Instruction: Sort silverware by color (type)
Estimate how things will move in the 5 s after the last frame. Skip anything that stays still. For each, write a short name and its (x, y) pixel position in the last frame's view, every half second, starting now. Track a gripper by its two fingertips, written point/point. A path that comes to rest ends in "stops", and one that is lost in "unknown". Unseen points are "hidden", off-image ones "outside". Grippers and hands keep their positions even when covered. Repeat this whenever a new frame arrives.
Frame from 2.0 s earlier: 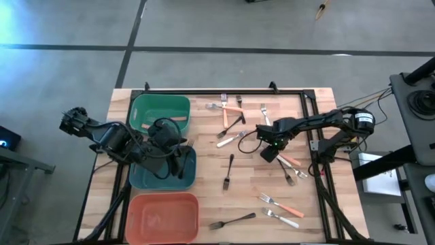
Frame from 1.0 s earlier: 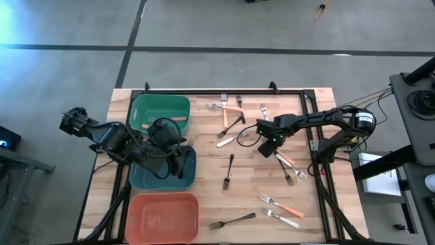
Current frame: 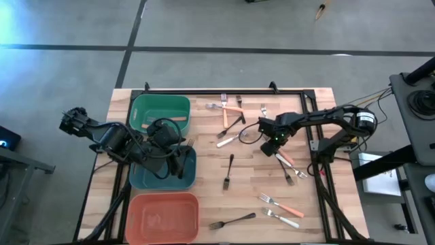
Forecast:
orange-handled fork: (277, 148) (278, 146) (278, 146) (278, 145) (278, 145) (278, 144) (269, 137) (245, 121) (222, 105) (215, 102) (209, 98)
robot's left gripper: (186, 140)/(189, 146) (186, 140)/(189, 146) (185, 140)/(188, 146) (184, 140)/(187, 146) (183, 140)/(187, 146) (183, 140)/(187, 146) (183, 139)/(187, 145) (187, 122)/(193, 126) (209, 116)/(214, 119) (206, 100)/(211, 102) (207, 90)/(212, 93)
robot's right gripper: (274, 145)/(276, 144) (273, 142)/(275, 141) (287, 148)/(291, 145) (290, 155)/(294, 152) (287, 159)/(291, 156) (289, 158)/(292, 157) (273, 151)/(275, 150) (244, 126)/(245, 123) (226, 114)/(227, 111) (215, 106)/(217, 103) (212, 103)/(213, 100)

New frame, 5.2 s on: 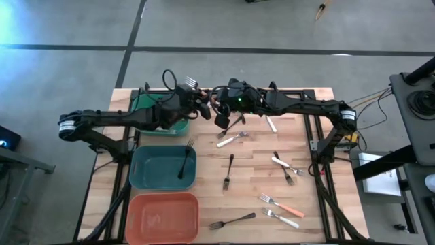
orange-handled fork: (206, 97) (196, 96) (186, 101) (175, 110) (164, 118) (159, 122) stops
robot's left gripper: (210, 91)/(212, 92) (207, 90)/(208, 91) (174, 100)/(174, 101) (160, 115)/(162, 117) (165, 113)/(167, 116) (181, 103)/(183, 106) (190, 98)/(192, 101) (193, 102)/(194, 105) stops
robot's right gripper: (212, 103)/(213, 100) (212, 103)/(215, 95) (229, 108)/(234, 100) (249, 119)/(254, 113) (258, 129)/(263, 123) (277, 151)/(280, 145) (275, 161)/(277, 155) (274, 162)/(276, 156) (273, 162)/(275, 157) (275, 162)/(277, 157) (275, 161)/(275, 160)

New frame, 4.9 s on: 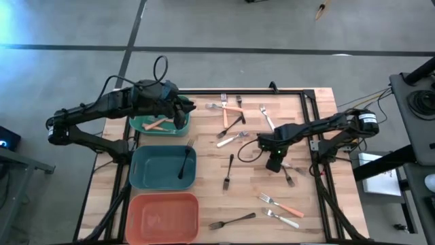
white-handled fork: (288, 166) (288, 167) (288, 166) (287, 165) (279, 157) hidden (239, 91) (237, 93) (233, 98) (228, 100) (226, 103)
robot's left gripper: (194, 104)/(196, 107) (193, 104)/(195, 106) (193, 104)/(195, 107) (193, 104)/(194, 107) (193, 104)/(194, 107) (206, 109)/(207, 112) (218, 105)/(220, 108) (221, 99)/(222, 101) (223, 96)/(226, 101) stops
robot's right gripper: (275, 160)/(275, 160) (273, 161)/(273, 160) (273, 162)/(274, 160) (273, 163)/(274, 160) (275, 161)/(275, 160) (261, 138)/(261, 137) (237, 91)/(238, 90) (229, 86)/(230, 85) (226, 90)/(227, 89) (222, 93)/(222, 92) (219, 96)/(219, 95)

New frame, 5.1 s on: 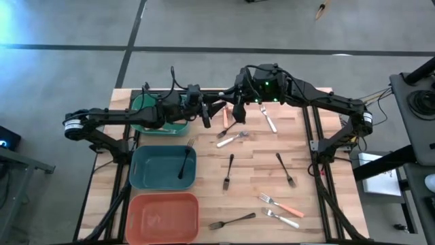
white-handled fork: (226, 103) (226, 106) (226, 108) (216, 111) (192, 137) (166, 192) (154, 215) (163, 218) (188, 216) stops
robot's left gripper: (224, 97)/(226, 102) (226, 102)/(226, 103) (227, 105)/(227, 106) (224, 106)/(224, 106) (192, 131)/(192, 131) (173, 203)/(173, 203) (158, 212)/(158, 214) (157, 211)/(159, 216) (165, 186)/(167, 192) (168, 166)/(170, 172) (167, 164)/(170, 170)
robot's right gripper: (219, 97)/(219, 96) (218, 98)/(218, 97) (216, 100)/(217, 99) (221, 103)/(224, 94) (242, 111)/(244, 104) (247, 120)/(249, 114) (254, 128)/(256, 123) (273, 144)/(276, 138) (281, 175)/(283, 169) (288, 206)/(291, 200) (295, 213)/(298, 206)

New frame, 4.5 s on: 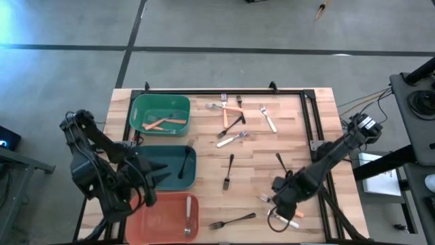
orange-handled fork: (281, 206) (281, 206) (281, 205) (281, 205) (275, 199) (259, 180) (242, 154) (235, 132) (234, 114) (234, 97) (235, 86)
robot's left gripper: (168, 166)/(170, 172) (167, 164)/(170, 170) (167, 163)/(169, 169) (167, 163)/(169, 169) (168, 161)/(171, 167) (177, 155)/(180, 160) (196, 153)/(199, 160) (208, 139)/(211, 145) (222, 119)/(224, 125) (230, 101)/(233, 105) (229, 91)/(233, 94)
robot's right gripper: (288, 206)/(291, 200) (295, 213)/(298, 206) (295, 217)/(298, 211) (296, 211)/(297, 209) (284, 210)/(285, 207) (263, 188)/(264, 186) (243, 159)/(244, 156) (236, 133)/(237, 130) (238, 115)/(239, 112) (243, 100)/(244, 97) (239, 94)/(240, 91)

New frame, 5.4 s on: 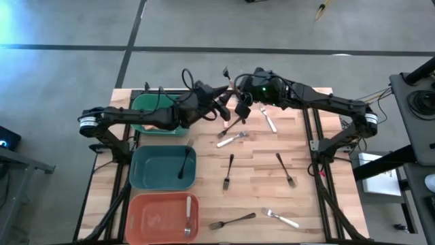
orange-handled fork: (232, 84) (230, 84) (225, 85) (202, 96) (178, 107) (158, 116) hidden hidden (159, 118) stops
robot's left gripper: (229, 87)/(233, 91) (228, 82)/(232, 85) (231, 84)/(233, 86) (233, 85)/(233, 86) (216, 86)/(217, 87) (159, 107)/(160, 108) (151, 118)/(153, 121) (160, 115)/(163, 118) (172, 106)/(175, 110) (171, 100)/(174, 104) (172, 100)/(174, 104)
robot's right gripper: (234, 92)/(235, 89) (231, 90)/(233, 87) (230, 89)/(231, 86) (230, 91)/(232, 87) (241, 95)/(245, 86) (256, 106)/(260, 99) (275, 116)/(279, 110) (276, 126)/(280, 120) (288, 159)/(292, 154) (285, 172)/(289, 168) (285, 173)/(289, 170)

